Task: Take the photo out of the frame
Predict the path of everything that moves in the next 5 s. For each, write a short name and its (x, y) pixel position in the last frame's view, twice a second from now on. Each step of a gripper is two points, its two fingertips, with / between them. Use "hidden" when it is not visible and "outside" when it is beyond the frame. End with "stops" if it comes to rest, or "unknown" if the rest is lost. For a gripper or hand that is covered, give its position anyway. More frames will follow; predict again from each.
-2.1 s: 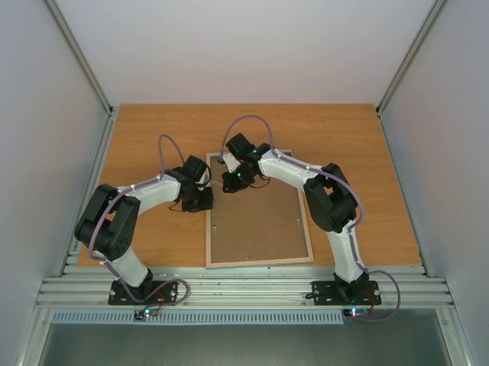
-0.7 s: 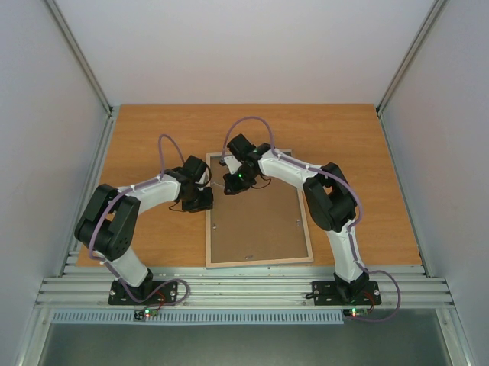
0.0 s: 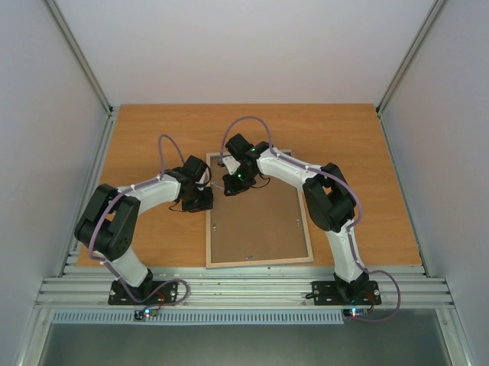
turquoise wooden picture frame: (254, 208) (254, 208) (254, 208) (254, 208) (254, 208) (255, 209) (255, 210) (252, 209) (240, 206) (230, 203) (228, 202)
brown backing board: (254, 208) (254, 208) (254, 208) (254, 208) (254, 208) (255, 209) (255, 210) (252, 209) (240, 206) (230, 203) (228, 202)
clear-handled screwdriver: (224, 188) (224, 188) (224, 187) (223, 186) (222, 185) (225, 191) (229, 198) (244, 190) (262, 186) (269, 184) (273, 182)
robot's left gripper: (208, 207)/(211, 207) (208, 207)/(211, 207) (208, 208)/(212, 207) (209, 208)/(212, 207) (208, 208)/(212, 207) (208, 209)/(212, 208) (208, 209)/(211, 208) (205, 210)/(208, 209) (192, 219)/(195, 217) (186, 230)/(188, 227) (199, 232)/(206, 224)
robot's right gripper: (225, 193)/(227, 191) (224, 192)/(226, 190) (225, 192)/(227, 190) (224, 191)/(226, 189) (225, 192)/(226, 190) (226, 194)/(228, 192) (232, 204)/(233, 202) (247, 192)/(248, 189) (262, 194)/(264, 192) (268, 190)/(270, 188) (268, 186)/(271, 184)

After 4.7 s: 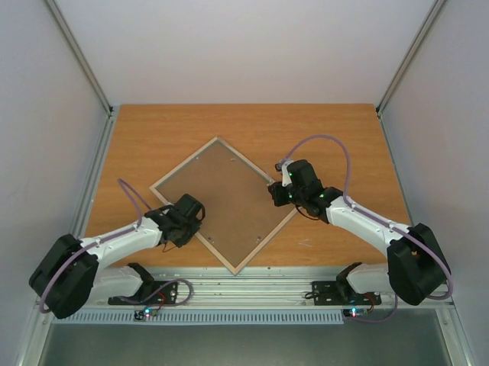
turquoise wooden picture frame: (225, 202) (231, 203) (231, 203) (231, 203) (231, 203) (234, 202) (245, 198) (256, 196) (259, 199) (261, 201) (263, 203)
brown backing board: (225, 202) (231, 203) (231, 203) (231, 203) (231, 203) (234, 202) (245, 198) (256, 196) (259, 199) (261, 201) (263, 203)
clear-handled screwdriver: (273, 183) (274, 181) (274, 181) (274, 181) (274, 181) (273, 181) (270, 181) (264, 180) (249, 186) (233, 192) (221, 197)
robot's left gripper: (192, 230)/(195, 227) (192, 229)/(203, 218) (162, 188)/(185, 179) (167, 175)/(189, 173) (174, 172)/(192, 170) (179, 171)/(188, 170) (183, 181)/(189, 180) (194, 200)/(199, 199) (199, 211)/(204, 210) (201, 215)/(206, 213) (201, 216)/(206, 214)
robot's right gripper: (269, 187)/(271, 185) (269, 185)/(271, 183) (270, 184)/(272, 182) (270, 184)/(272, 182) (270, 185)/(272, 183) (270, 185)/(273, 183) (270, 186)/(273, 184) (263, 188)/(265, 186) (240, 193)/(242, 191) (227, 200)/(229, 198) (221, 205)/(223, 203)

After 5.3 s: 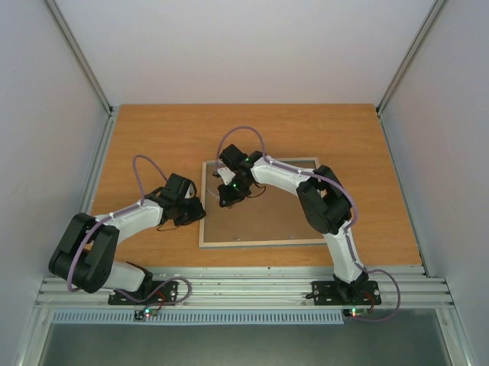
clear-handled screwdriver: (220, 197) (219, 199) (221, 206) (220, 201) (221, 200) (221, 200) (226, 198) (255, 184) (321, 177) (340, 181) (348, 186)
robot's left gripper: (201, 216)/(206, 214) (202, 216)/(206, 214) (202, 216)/(206, 214) (202, 216)/(206, 214) (202, 216)/(206, 214) (202, 216)/(206, 215) (202, 216)/(206, 215) (195, 221)/(203, 218) (186, 214)/(201, 210) stops
robot's right gripper: (220, 204)/(222, 202) (220, 207)/(222, 205) (221, 214)/(223, 212) (221, 208)/(223, 206) (221, 207)/(223, 205) (221, 206)/(223, 204) (226, 205)/(228, 203) (253, 192)/(255, 190) (319, 181)/(322, 180) (339, 182)/(342, 182) (345, 188)/(350, 188)

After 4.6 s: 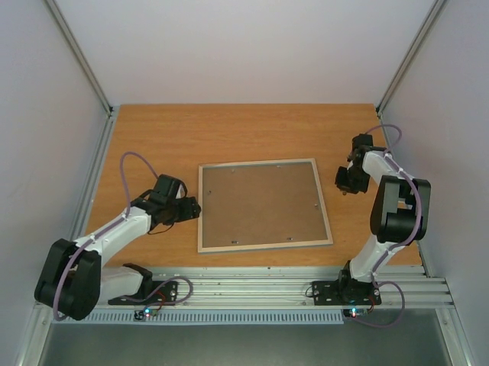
turquoise wooden picture frame: (261, 205) (261, 205) (261, 205) (261, 204) (262, 196) (260, 183) (258, 181) (258, 181) (256, 182) (254, 183) (251, 184)
brown backing board: (261, 205) (261, 205) (261, 205) (261, 204) (262, 196) (260, 183) (258, 181) (258, 181) (256, 181) (254, 182) (251, 183)
robot's left gripper: (182, 213)/(200, 209) (183, 213)/(201, 209) (187, 214)/(205, 209) (192, 227)/(208, 222) (201, 222)/(210, 219) (205, 206)/(215, 203) (196, 210)/(209, 206) (195, 212)/(209, 208) (201, 211)/(207, 209) (196, 213)/(199, 212) (193, 212)/(196, 211)
robot's right gripper: (341, 186)/(345, 186) (344, 190)/(350, 190) (336, 185)/(347, 185) (318, 210)/(328, 210) (317, 202)/(324, 203) (313, 177)/(322, 177) (307, 184)/(318, 183) (305, 201)/(317, 201) (281, 208)/(292, 203) (254, 227)/(265, 211) (248, 240)/(252, 215)

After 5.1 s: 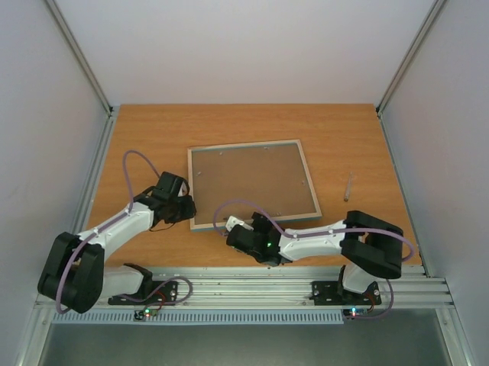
turquoise wooden picture frame: (251, 185) (251, 185) (252, 186) (254, 185) (253, 181) (243, 171) (214, 156) (199, 141) (241, 146) (252, 169) (251, 175)
brown backing board: (251, 184) (251, 185) (252, 185) (254, 184) (253, 180) (243, 170) (215, 155) hidden hidden hidden hidden
hot-air balloon photo: hidden hidden hidden hidden hidden hidden hidden hidden (241, 148) (250, 170) (250, 175)
robot's left gripper: (192, 211)/(196, 210) (192, 211)/(195, 210) (188, 210)/(195, 207) (190, 201)/(201, 189) (187, 193)/(197, 179) (163, 183)/(174, 167) (167, 193)/(178, 177) (176, 200)/(188, 184) (177, 202)/(189, 186) (177, 204)/(189, 188) (178, 208)/(190, 191)
robot's right gripper: (247, 237)/(250, 213) (243, 221)/(244, 205) (243, 216)/(242, 207) (247, 215)/(246, 208) (245, 211)/(244, 204) (238, 201)/(239, 195) (212, 185)/(215, 179) (203, 168)/(209, 163) (247, 167)/(253, 166) (266, 185)/(269, 187) (266, 193)/(269, 198)

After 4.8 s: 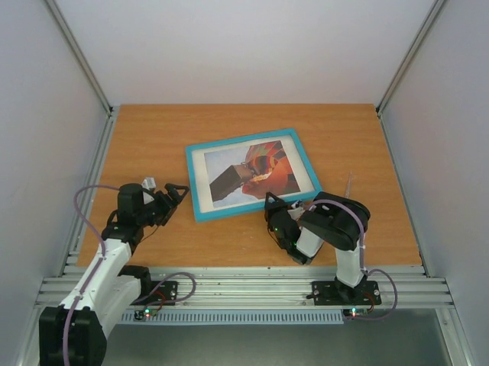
turquoise wooden picture frame: (251, 174) (251, 178) (251, 181) (254, 185) (254, 185) (254, 185) (254, 185) (254, 185) (258, 187) (263, 184) (261, 179)
hot-air balloon photo: (250, 174) (251, 178) (251, 181) (254, 185) (254, 185) (254, 185) (254, 185) (254, 185) (258, 187) (263, 188) (267, 189)
robot's left gripper: (177, 205)/(189, 189) (179, 212)/(192, 194) (177, 213)/(191, 196) (175, 214)/(191, 198) (177, 209)/(195, 196) (185, 206)/(204, 199) (188, 210)/(204, 206) (197, 210)/(206, 209) (201, 213)/(207, 212) (209, 213)/(215, 213) (202, 204)/(208, 204)
robot's right gripper: (266, 192)/(268, 195) (263, 189)/(271, 203) (263, 192)/(271, 210) (275, 199)/(294, 219) (289, 193)/(317, 199) (307, 192)/(330, 192) (307, 193)/(324, 191) (310, 193)/(321, 192) (316, 196)/(324, 195) (328, 197)/(335, 196) (324, 194)/(331, 192)

